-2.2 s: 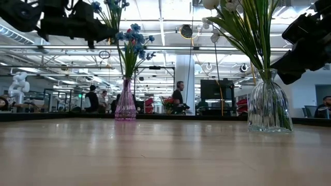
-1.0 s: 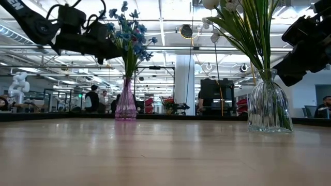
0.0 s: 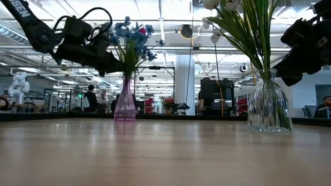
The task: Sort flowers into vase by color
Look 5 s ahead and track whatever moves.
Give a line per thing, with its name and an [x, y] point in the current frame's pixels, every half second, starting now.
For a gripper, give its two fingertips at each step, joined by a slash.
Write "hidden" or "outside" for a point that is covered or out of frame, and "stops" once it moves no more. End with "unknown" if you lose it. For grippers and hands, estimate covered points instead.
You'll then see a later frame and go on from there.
robot's left gripper: [128, 69]/[128, 68] [128, 71]/[128, 69] [120, 66]/[121, 63] [117, 58]/[116, 53] [117, 52]/[115, 46] [111, 42]/[107, 36] [88, 36]/[79, 29] [82, 36]/[74, 29] [83, 42]/[77, 37] stops

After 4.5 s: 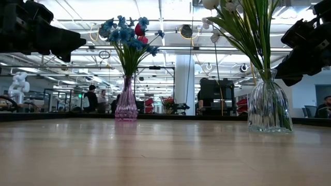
robot's right gripper: [267, 78]/[267, 78] [264, 72]/[264, 72] [262, 62]/[262, 62] [265, 53]/[265, 53] [261, 55]/[261, 55] stops

